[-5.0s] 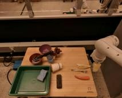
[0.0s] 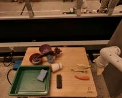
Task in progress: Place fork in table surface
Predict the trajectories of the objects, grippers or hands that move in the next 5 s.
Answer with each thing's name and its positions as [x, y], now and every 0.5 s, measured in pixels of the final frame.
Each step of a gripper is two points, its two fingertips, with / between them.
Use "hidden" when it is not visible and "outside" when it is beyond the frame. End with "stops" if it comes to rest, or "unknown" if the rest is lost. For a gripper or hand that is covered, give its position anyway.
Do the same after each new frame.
robot's right gripper: [98, 74]/[93, 62] [98, 74]/[93, 62] [97, 75]/[92, 63] [97, 76]/[91, 64] [97, 76]/[91, 64] [97, 77]/[90, 65] [96, 77]/[89, 65] [94, 76]/[88, 66] [93, 76]/[86, 67] [89, 77]/[83, 69] [87, 77]/[82, 70]

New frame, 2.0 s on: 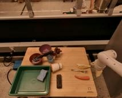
robot's right gripper: [97, 76]/[91, 64] [97, 77]/[90, 65] [96, 77]/[89, 65] [94, 76]/[88, 66] [93, 76]/[86, 67] [89, 77]/[83, 69] [87, 77]/[82, 70] [84, 76]/[79, 69] [83, 77]/[78, 70] stops

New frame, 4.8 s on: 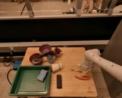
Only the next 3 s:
robot's right gripper: [82, 76]/[78, 69] [82, 76]/[78, 69] [82, 76]/[78, 69] [82, 76]/[78, 69] [81, 74]/[78, 70] stops

